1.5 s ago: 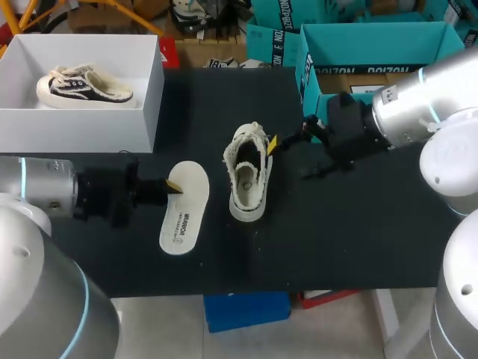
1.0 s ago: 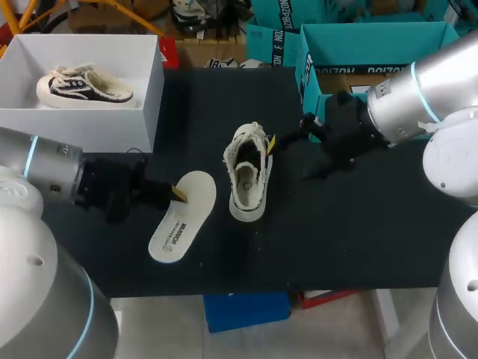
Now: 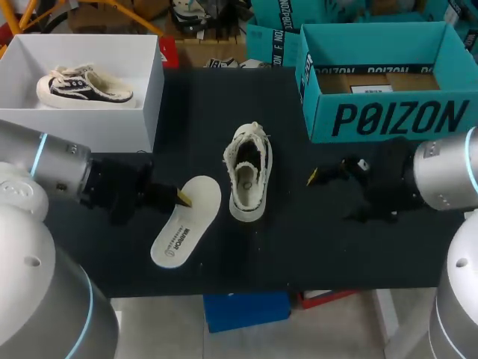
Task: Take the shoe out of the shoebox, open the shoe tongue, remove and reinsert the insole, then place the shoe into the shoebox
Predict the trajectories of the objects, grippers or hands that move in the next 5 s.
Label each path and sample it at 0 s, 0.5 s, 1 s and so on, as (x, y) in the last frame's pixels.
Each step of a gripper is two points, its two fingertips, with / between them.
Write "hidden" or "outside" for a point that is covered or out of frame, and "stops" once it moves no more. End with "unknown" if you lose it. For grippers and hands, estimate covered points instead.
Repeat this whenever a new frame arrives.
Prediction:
white insole: (187, 221) (190, 221) (194, 222) (197, 221) (201, 221) (209, 220) (220, 216) (225, 211) (226, 208) stops
robot's left gripper: (193, 201)/(192, 202) (196, 202)/(195, 203) (200, 203)/(199, 204) (205, 204)/(204, 205) (209, 199)/(208, 200) (219, 204)/(218, 205) (227, 201)/(226, 202) (234, 195)/(233, 196) (240, 182)/(239, 183) (237, 179)/(235, 180) (232, 191)/(231, 192)
robot's right gripper: (311, 182)/(339, 210) (328, 197)/(356, 227) (336, 203)/(364, 234) (334, 203)/(362, 233) (344, 204)/(371, 235) (351, 201)/(379, 233) stops

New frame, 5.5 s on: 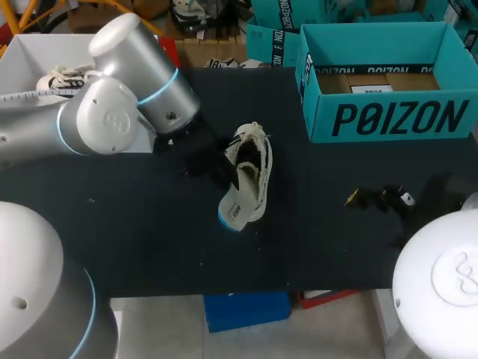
white insole: (239, 197) (239, 194) (240, 187) (241, 186) (241, 187) (241, 187) (241, 184) (242, 180) (241, 177) (240, 173) (240, 180)
robot's left gripper: (241, 184)/(240, 185) (239, 181)/(238, 182) (241, 172)/(240, 173) (249, 166)/(238, 177) (248, 171)/(236, 182) (240, 186)/(239, 186) (240, 181)/(239, 182) (240, 178)/(240, 178) (239, 171)/(239, 172) (238, 168)/(237, 168) (247, 160)/(235, 173)

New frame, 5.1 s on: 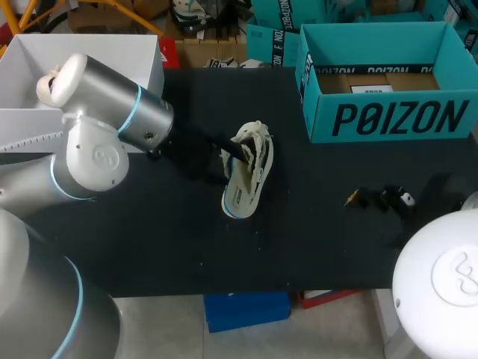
robot's left gripper: (250, 159)/(234, 176) (241, 176)/(228, 187) (236, 182)/(235, 183) (238, 180)/(237, 180) (238, 179)/(237, 180) (238, 176)/(237, 177) (235, 183)/(235, 183) (235, 175)/(234, 176) (242, 175)/(241, 176) (239, 180)/(239, 181) (237, 186)/(237, 187)

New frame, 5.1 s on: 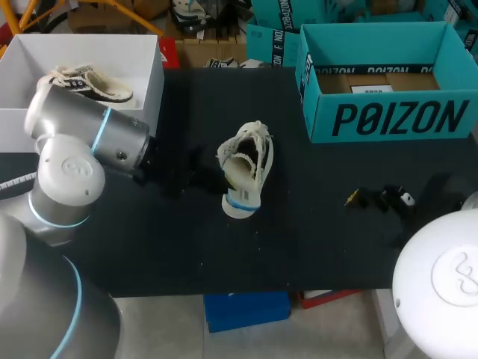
robot's left gripper: (238, 184)/(237, 185) (237, 176)/(237, 177) (242, 177)/(241, 178) (236, 184)/(236, 185) (238, 177)/(238, 178) (236, 178)/(236, 179) (234, 182)/(234, 182) (229, 185)/(229, 185) (225, 189)/(225, 190) (227, 194)/(226, 195) (223, 194)/(223, 195)
robot's right gripper: (352, 201)/(381, 233) (352, 201)/(381, 233) (352, 201)/(381, 233) (352, 201)/(381, 233) (352, 201)/(381, 233) (352, 201)/(381, 233) (345, 195)/(371, 228) (327, 182)/(349, 216) (306, 177)/(328, 210) (306, 178)/(328, 211) (281, 169)/(305, 200)

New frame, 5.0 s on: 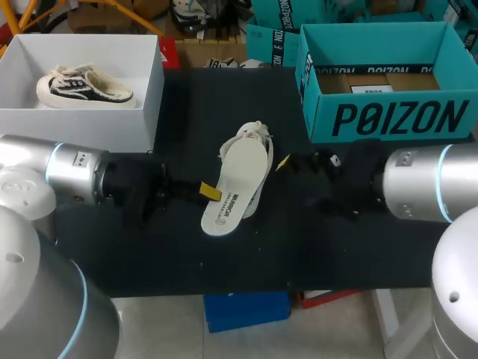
robot's right gripper: (281, 169)/(305, 200) (277, 166)/(298, 199) (277, 151)/(295, 189) (285, 152)/(294, 195) (291, 142)/(291, 186) (281, 127)/(293, 169) (286, 126)/(310, 163) (282, 134)/(316, 164) (276, 146)/(317, 167) (273, 153)/(316, 159) (279, 168)/(319, 162)

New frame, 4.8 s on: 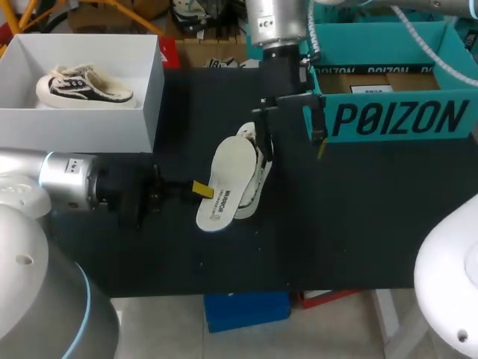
white insole: (227, 183) (229, 184) (229, 185) (227, 182) (225, 181) (223, 182) (222, 183) (221, 183) (221, 184) (217, 182) (212, 179)
robot's left gripper: (215, 191)/(215, 192) (217, 192)/(217, 193) (217, 193)/(217, 193) (216, 194)/(216, 194) (214, 189)/(214, 189) (212, 192)/(212, 192) (211, 191)/(210, 192) (210, 191)/(210, 192) (209, 192)/(209, 193) (208, 193)/(208, 193) (201, 191)/(201, 191)
robot's right gripper: (275, 163)/(316, 160) (278, 168)/(319, 163) (286, 170)/(330, 170) (281, 166)/(326, 174) (287, 168)/(331, 177) (305, 171)/(348, 174) (310, 181)/(352, 177) (315, 195)/(356, 190) (311, 180)/(352, 180) (305, 148)/(344, 160) (308, 150)/(346, 165)

